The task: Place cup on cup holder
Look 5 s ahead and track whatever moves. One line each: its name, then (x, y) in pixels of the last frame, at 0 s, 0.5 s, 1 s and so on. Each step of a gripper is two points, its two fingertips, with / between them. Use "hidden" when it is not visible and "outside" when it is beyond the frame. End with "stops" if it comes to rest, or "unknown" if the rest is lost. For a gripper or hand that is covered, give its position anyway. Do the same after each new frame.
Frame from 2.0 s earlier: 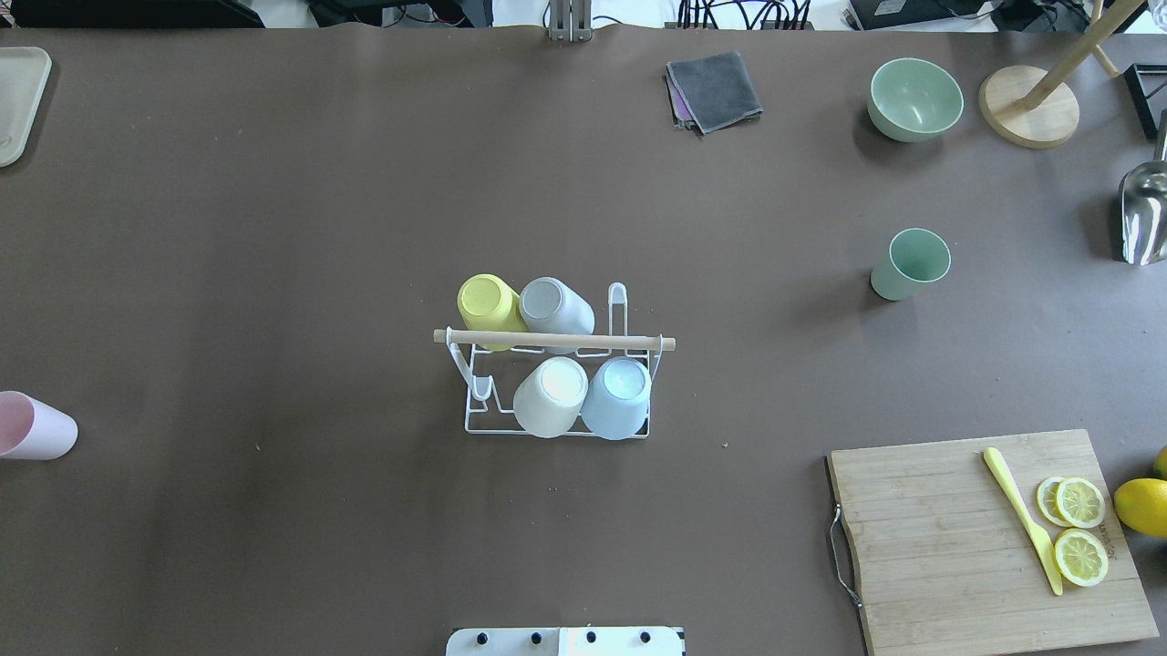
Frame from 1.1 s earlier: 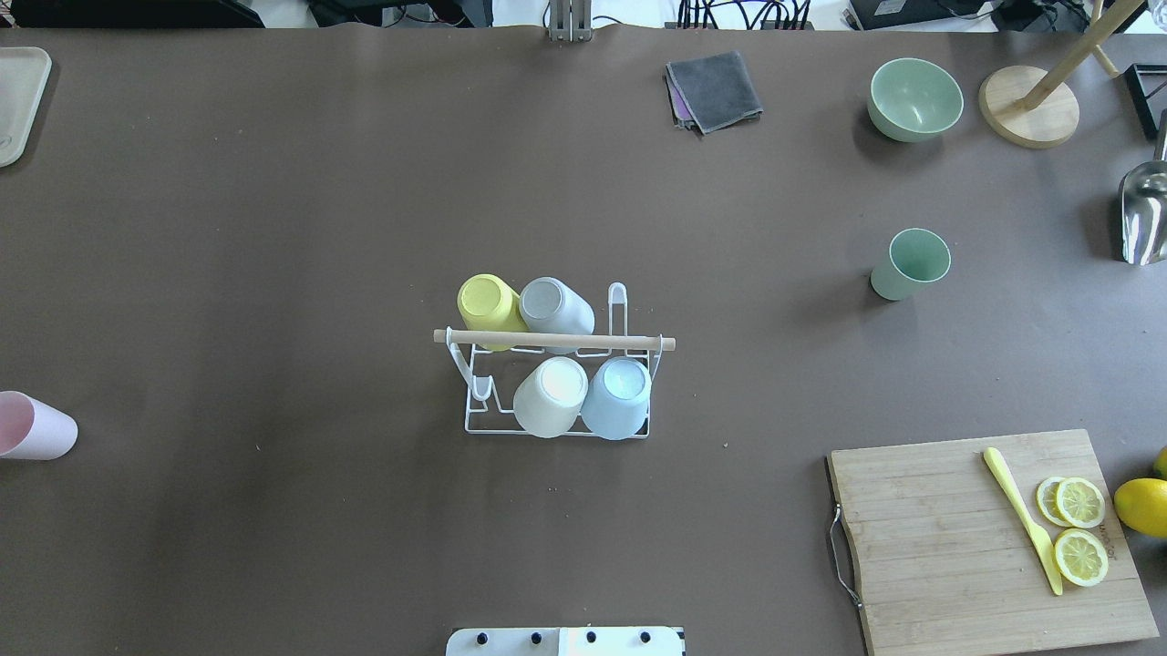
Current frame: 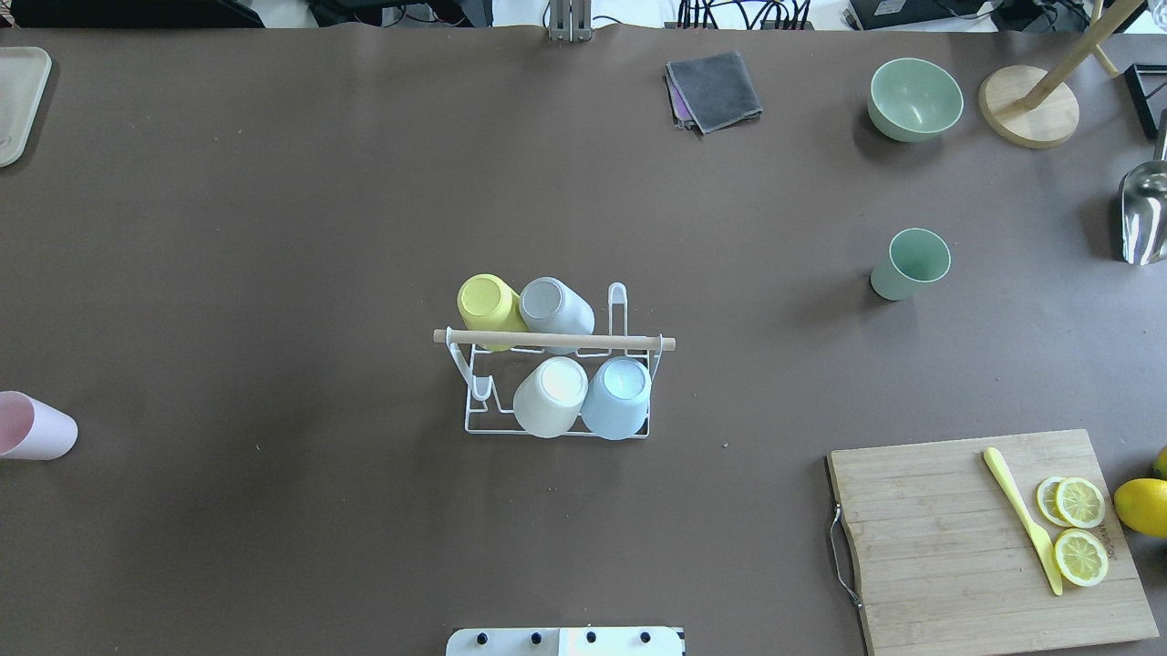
robot's left gripper: outside outside outside outside outside (5, 305)/outside (42, 348)/(20, 418) (45, 350)/(31, 421) (32, 360)/(23, 432) (35, 369)/(28, 439) (21, 386)/(13, 456)
robot's right gripper: outside outside outside outside (1080, 230)/(1143, 213) (974, 226)/(1035, 210) (909, 209)/(966, 188) (891, 196)/(948, 172) (867, 201)/(923, 175) (862, 223)/(912, 189) (868, 250)/(915, 214)

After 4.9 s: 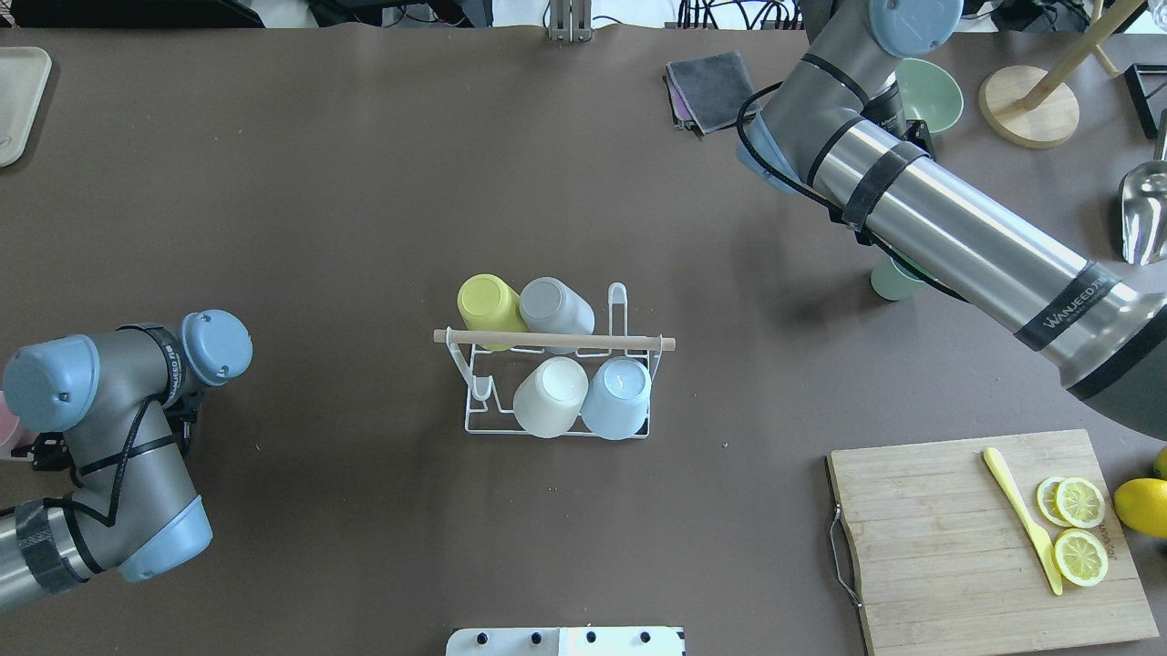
pink cup: (22, 426) hidden hidden hidden hidden hidden hidden hidden hidden hidden (50, 180)
robot's left gripper: (24, 384)/(16, 453) (12, 394)/(5, 465) outside outside outside outside outside outside outside outside (8, 147)/(12, 207)
robot's right gripper: (868, 246)/(915, 210) (868, 258)/(911, 217) (878, 271)/(915, 229) (878, 283)/(914, 240) (892, 280)/(922, 233) (891, 286)/(918, 239) (895, 290)/(919, 244) (897, 291)/(918, 246) (902, 292)/(922, 248) (906, 296)/(926, 252) (909, 301)/(930, 256)

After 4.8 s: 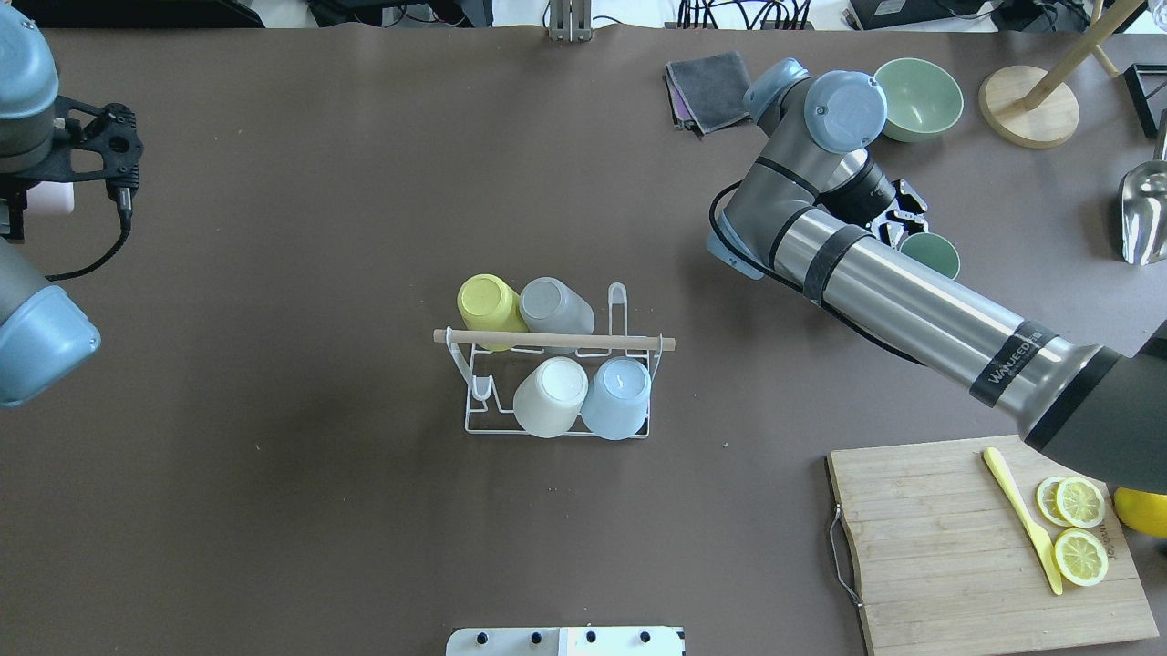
pink cup: (33, 190) (71, 168) (123, 161) (200, 179) (276, 198) (307, 227) (310, 264) (352, 351) (434, 418) (449, 385) (465, 353)
mint green cup: (919, 266) (920, 268) (909, 261) (875, 238) (842, 214) (791, 178) (731, 133) (736, 118) (746, 108) (713, 108) (680, 108)
robot's left gripper: (2, 165)/(4, 224) (34, 138)/(39, 198) (88, 133)/(98, 191) (186, 140)/(202, 193) (274, 164)/(287, 219) (322, 212)/(333, 269) (334, 238)/(346, 301) (388, 324)/(393, 396) (479, 380)/(483, 452) (499, 334)/(513, 400) (491, 315)/(510, 375)
robot's right gripper: (909, 299)/(929, 254) (911, 302)/(930, 260) (915, 296)/(930, 261) (922, 277)/(935, 240) (857, 242)/(873, 209) (763, 199)/(779, 171) (727, 155)/(742, 127) (732, 144)/(746, 114) (747, 135)/(758, 98) (730, 124)/(742, 80) (661, 137)/(680, 94)

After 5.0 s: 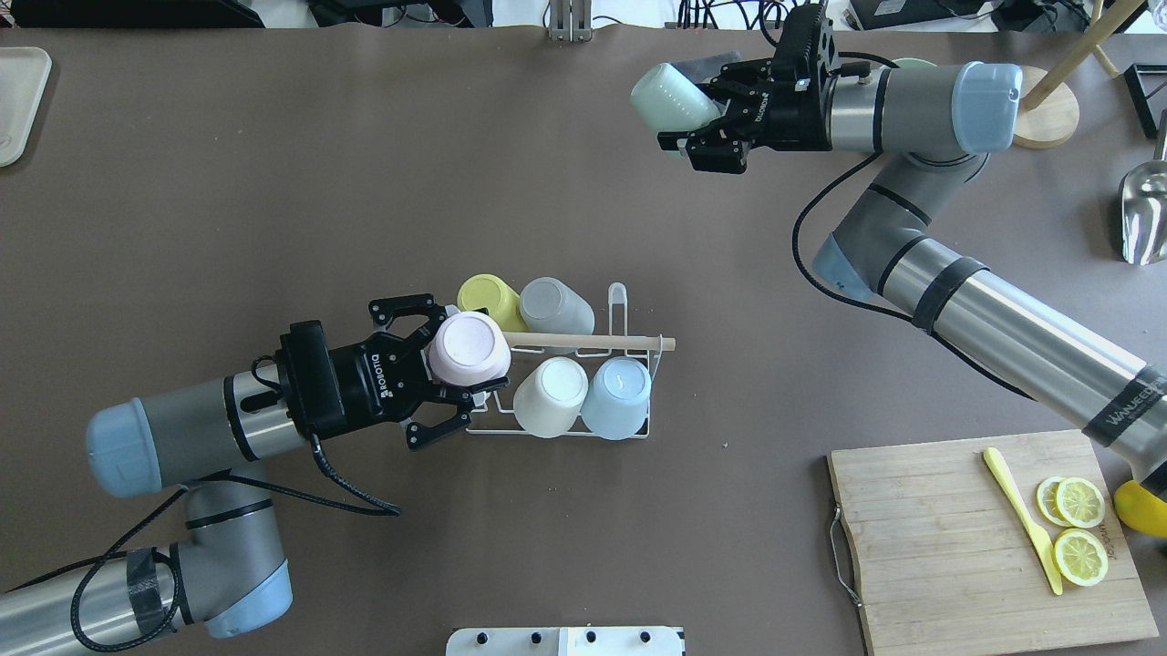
pink cup: (467, 350) (471, 360) (475, 370) (478, 379) (482, 397) stops
mint green cup: (677, 108) (637, 142) (613, 185) (615, 244) (614, 259) (617, 266) (619, 267) (621, 267) (623, 273) (618, 312) (618, 312)
robot's left gripper: (492, 316)/(511, 376) (499, 329)/(516, 388) (500, 336)/(517, 395) (502, 346)/(519, 406) (495, 338)/(518, 420) (495, 337)/(518, 419) (491, 337)/(514, 419) (467, 332)/(490, 414) (405, 306)/(433, 386) (333, 271)/(368, 345) (269, 285)/(304, 355)
robot's right gripper: (659, 137)/(678, 95) (635, 144)/(652, 98) (581, 235)/(593, 182) (600, 277)/(608, 222) (598, 294)/(606, 239) (603, 299)/(611, 245) (605, 299)/(613, 245) (607, 299)/(615, 245) (610, 300)/(618, 247) (621, 307)/(631, 238) (670, 295)/(674, 227)

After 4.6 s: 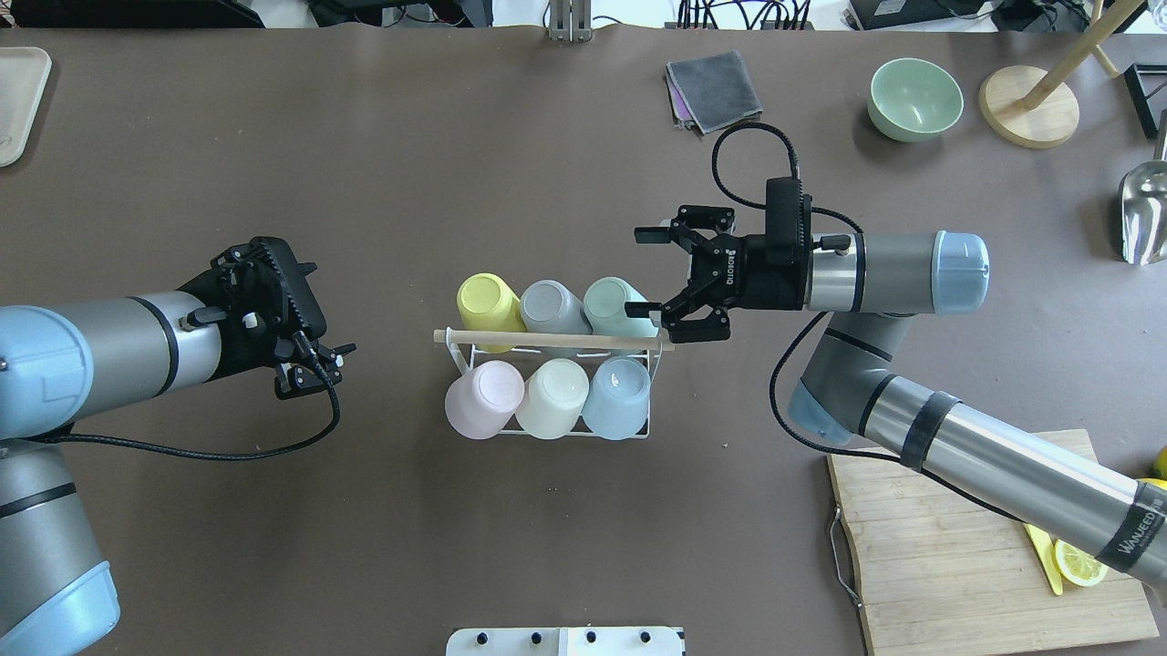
robot's left gripper: (313, 273)/(349, 345) (248, 286)/(285, 355) (166, 296)/(209, 356) outside/(39, 287) outside outside outside outside stops
robot's right gripper: (625, 304)/(635, 235) (701, 293)/(703, 226) (808, 259)/(816, 206) (898, 248)/(918, 211) (990, 234)/(1025, 214) (1077, 246)/(1133, 238) outside outside outside outside outside

